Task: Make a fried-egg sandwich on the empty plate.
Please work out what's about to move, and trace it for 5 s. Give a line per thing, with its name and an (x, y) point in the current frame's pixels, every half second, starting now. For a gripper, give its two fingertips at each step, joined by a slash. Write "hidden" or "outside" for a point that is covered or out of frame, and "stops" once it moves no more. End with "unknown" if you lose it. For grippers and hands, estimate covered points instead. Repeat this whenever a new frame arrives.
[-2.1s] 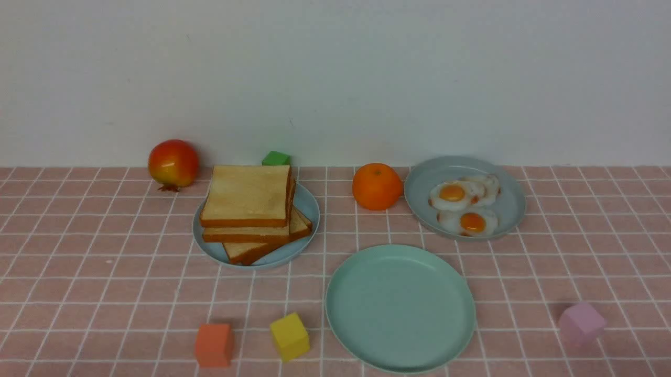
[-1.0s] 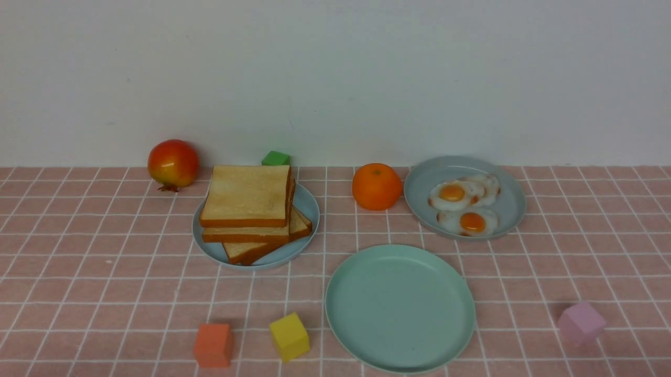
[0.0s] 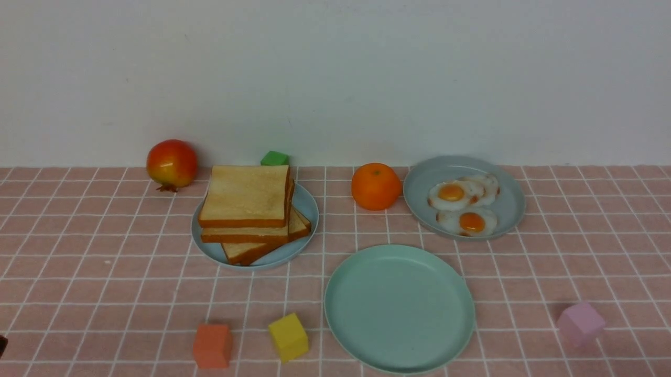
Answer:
toast slice: (247, 196) (247, 196) (247, 196) (247, 196) (247, 196) (281, 212) (322, 233) (383, 295) (398, 305) (396, 310) (396, 312)
robot's left gripper: outside (90, 317)/(92, 317) (186, 295)/(187, 296) (257, 211)/(258, 212) (263, 197)/(277, 218) (268, 205)/(276, 223) (272, 186)/(276, 192) (428, 319)/(431, 327) (437, 316)/(440, 324) (426, 289)/(452, 330) (309, 223)/(310, 225)
robot's right gripper: outside outside outside outside outside outside outside outside outside outside (595, 293)/(599, 292)

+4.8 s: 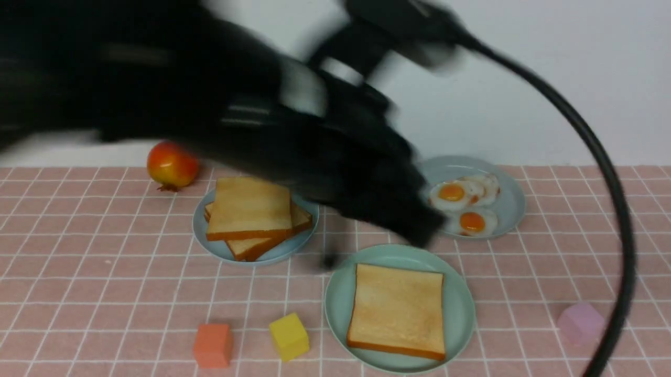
fried egg: (456, 195) (456, 195) (456, 195) (456, 195) (456, 195) (455, 195) (453, 195) (468, 176) (475, 190) (392, 293) (393, 302)
robot's left gripper: (409, 184)/(415, 187) outside outside outside outside outside outside outside outside stops
robot's right gripper: outside (520, 216)/(523, 215) (487, 186)/(502, 188) (469, 183)/(492, 188) (466, 184)/(489, 189) (463, 184)/(485, 189) (466, 184)/(480, 188) (480, 149)/(485, 150) (489, 144)/(495, 145) (411, 256)/(416, 258) (410, 269)/(415, 271)

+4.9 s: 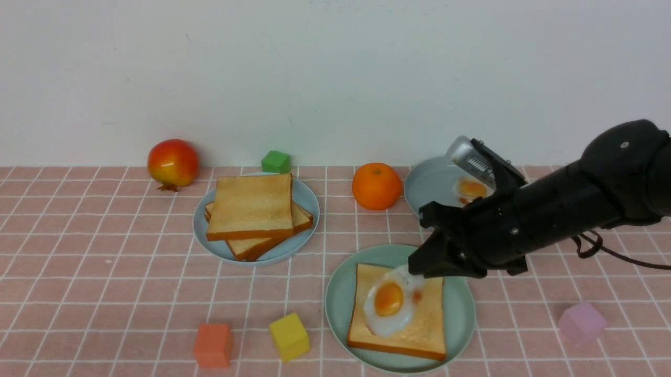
fried egg: (394, 301) (389, 309) (392, 305) (399, 311) stops
robot's left gripper: outside outside outside outside outside (253, 275)/(254, 276) (259, 233)/(262, 237) (240, 214)/(253, 239) (244, 218)/(254, 244) (247, 215)/(253, 234) (249, 223)/(251, 229)
robot's right gripper: (409, 267)/(414, 269) (405, 276)/(410, 279) (407, 273)/(413, 276) (405, 275)/(432, 283) (494, 247)/(516, 245) outside outside outside outside outside outside

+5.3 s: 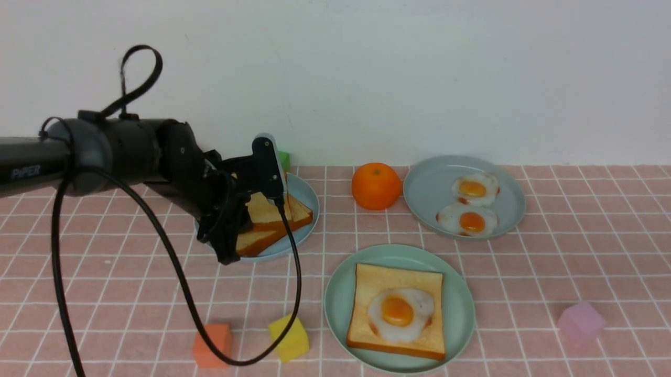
toast slice: (250, 200) (332, 228) (402, 285) (406, 300) (405, 305) stops
robot's left gripper: (248, 221)/(249, 225) (290, 201)/(292, 206) (396, 326)/(397, 332) (404, 326)/(405, 331) (403, 335)/(403, 340) (402, 334)/(402, 344) (404, 308)/(407, 340) (369, 189)/(370, 190) (164, 365)/(165, 366) outside outside

